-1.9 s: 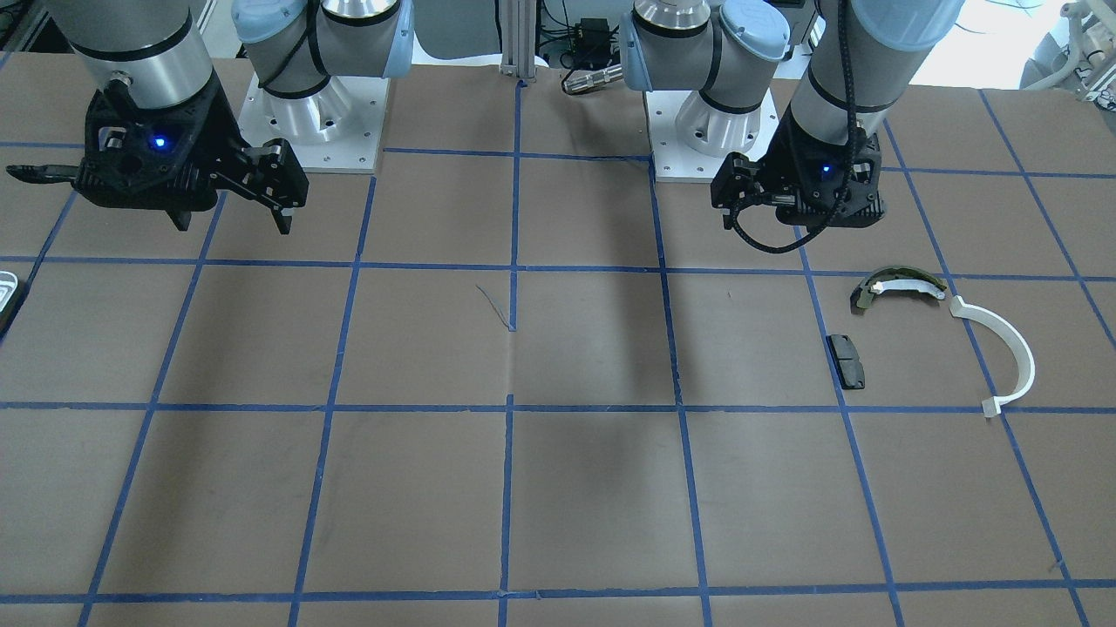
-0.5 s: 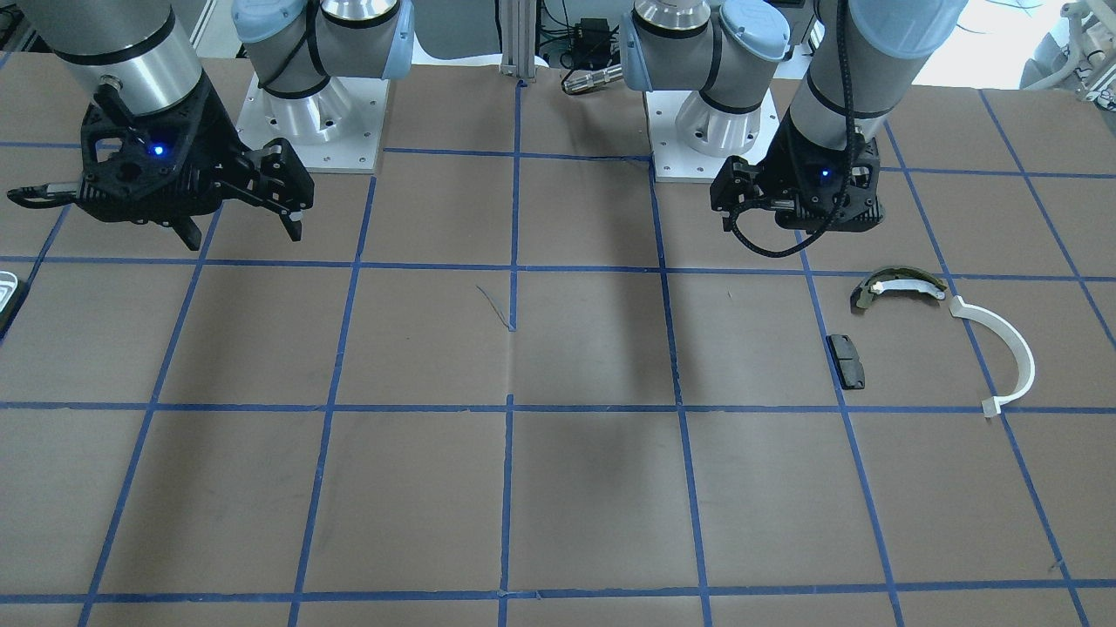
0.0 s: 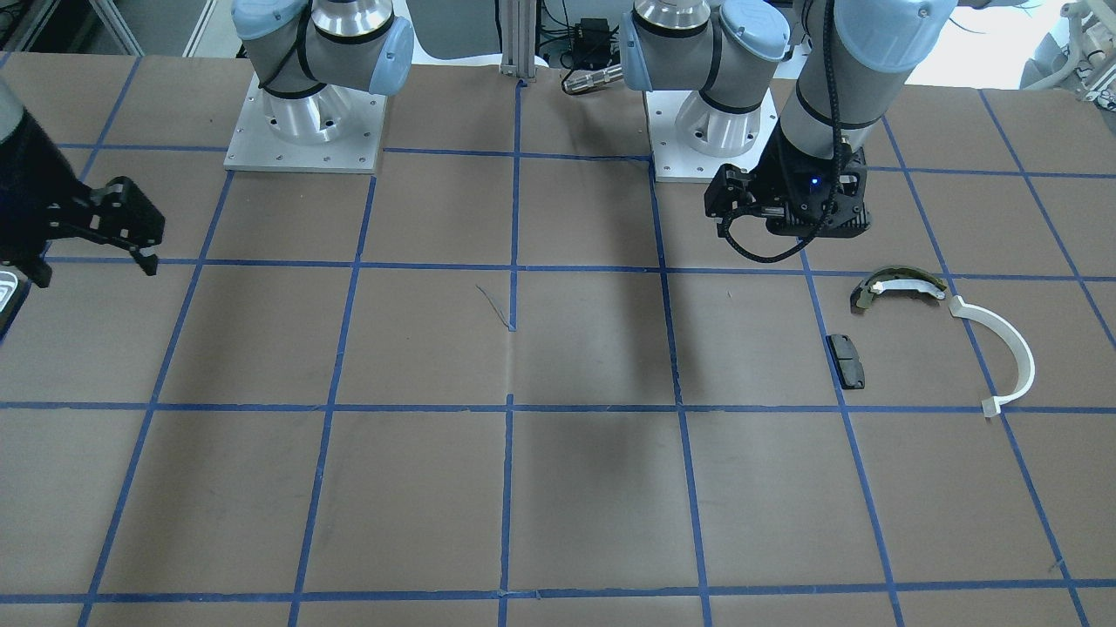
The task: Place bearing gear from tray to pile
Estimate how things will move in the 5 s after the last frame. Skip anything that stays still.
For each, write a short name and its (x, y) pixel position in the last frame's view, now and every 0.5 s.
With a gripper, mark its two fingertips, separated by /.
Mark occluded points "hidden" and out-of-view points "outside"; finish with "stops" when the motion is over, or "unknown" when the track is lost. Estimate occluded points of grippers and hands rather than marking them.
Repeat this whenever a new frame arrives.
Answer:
robot's right gripper: (153, 267)/(54, 277) outside outside outside outside outside outside outside (86, 363)/(66, 367) (327, 352)/(308, 353) (487, 328)/(471, 326)

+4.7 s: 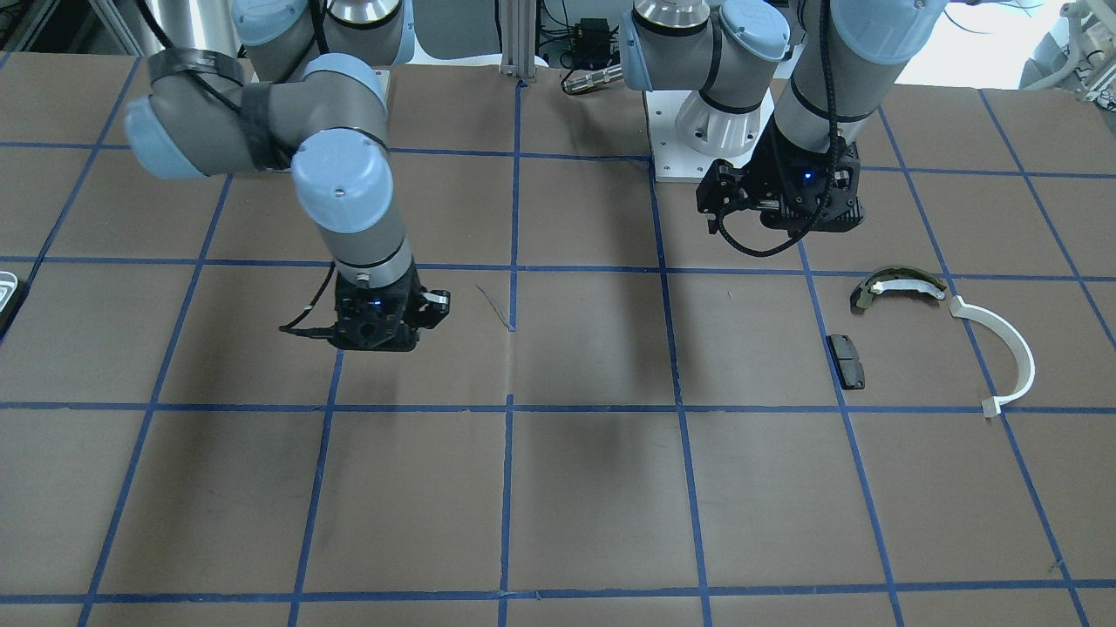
robot's left gripper: (785, 233)/(714, 230) (788, 236)/(717, 233) (786, 239)/(716, 237) (752, 244)/(683, 244) (663, 275)/(596, 266) (609, 305)/(548, 291) (579, 329)/(521, 313) (568, 340)/(516, 324) (558, 341)/(523, 331) (547, 344)/(530, 339) (551, 350)/(536, 345)
robot's right gripper: (415, 334)/(398, 333) (525, 327)/(510, 325) (532, 334)/(495, 330) (405, 351)/(335, 358) (201, 337)/(123, 371) (27, 289)/outside outside outside outside outside outside

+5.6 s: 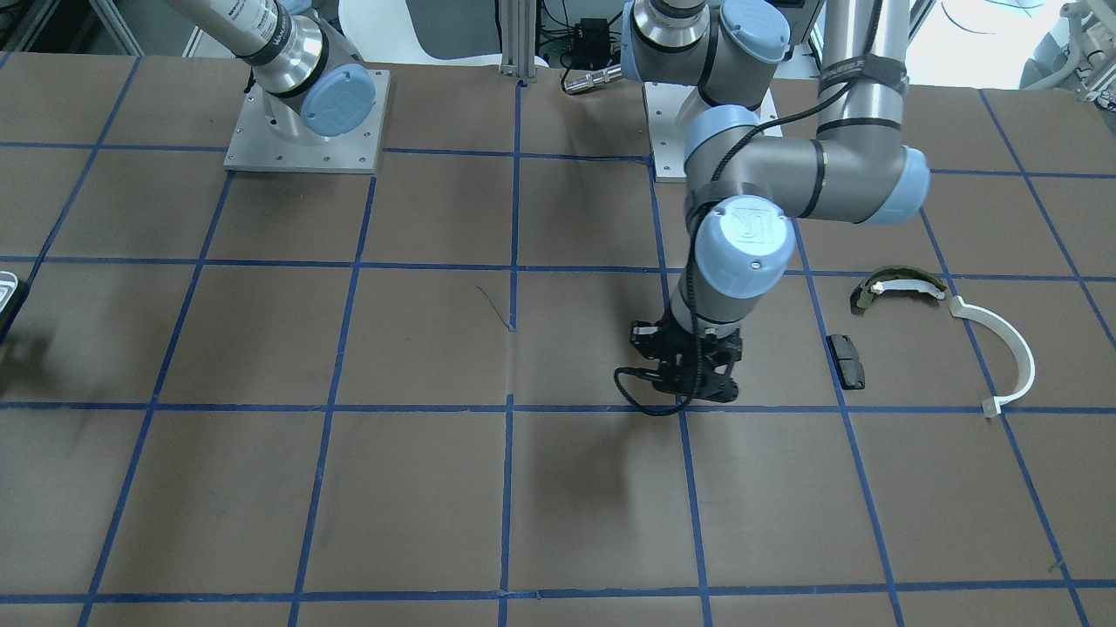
robot's left gripper: (671, 368)/(655, 365) (795, 354)/(779, 352) (885, 330)/(870, 329) (909, 329)/(896, 328) (907, 340)/(894, 339) (906, 344)/(891, 343) (923, 348)/(871, 343) (872, 364)/(811, 351) (757, 363)/(695, 348) (640, 344)/(580, 326) (597, 334)/(545, 315)
robot's right gripper: outside outside (69, 334)/(53, 346) (235, 369)/(218, 378) (424, 348)/(407, 353) (542, 325)/(527, 326) (564, 335)/(522, 335) (485, 340)/(413, 334) (340, 280)/(255, 275) (317, 222)/(226, 221) (301, 241)/(208, 245)

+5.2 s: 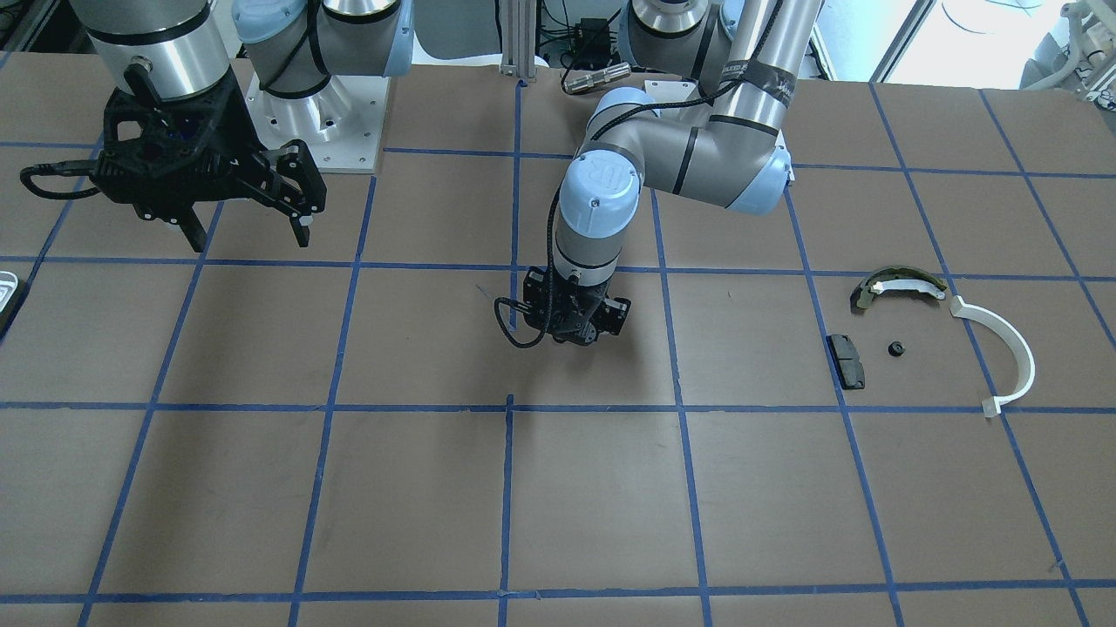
robot's left gripper: (595, 336)/(544, 317) (587, 341)/(548, 327) (575, 339)/(554, 331) (570, 338)/(557, 333) (595, 350)/(581, 345) (741, 375)/(725, 374) (885, 367)/(871, 367) (922, 353)/(908, 353) (926, 349)/(914, 349) stops

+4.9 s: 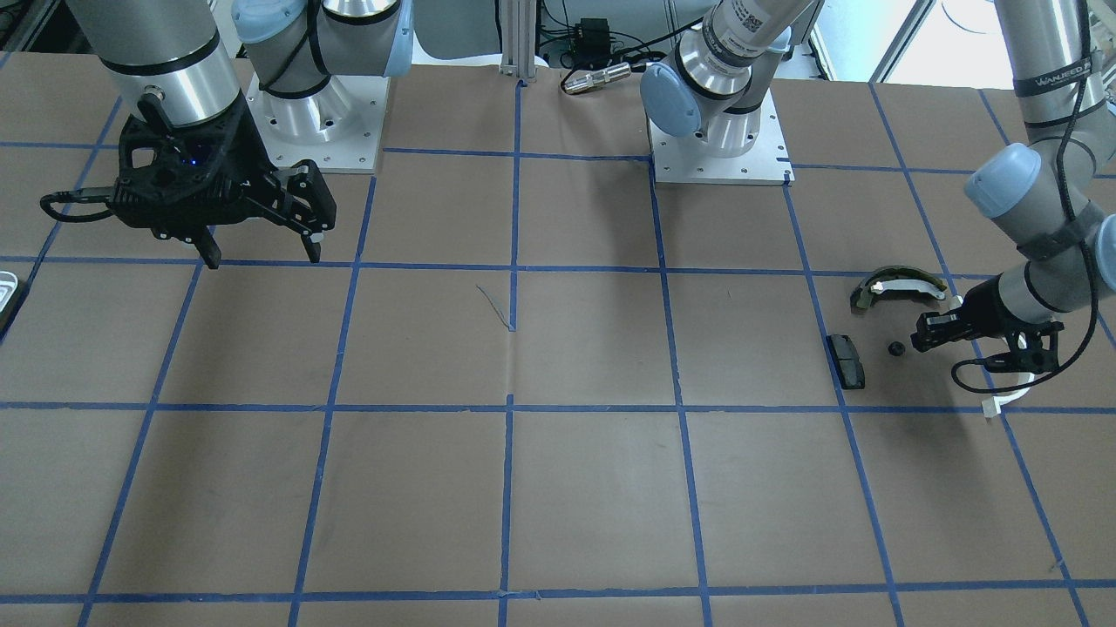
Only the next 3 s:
robot's left gripper: (926, 343)/(913, 343) (926, 344)/(910, 344) (949, 342)/(896, 341) (893, 344)/(832, 341) (823, 294)/(752, 287) (775, 233)/(702, 220) (775, 207)/(701, 193)

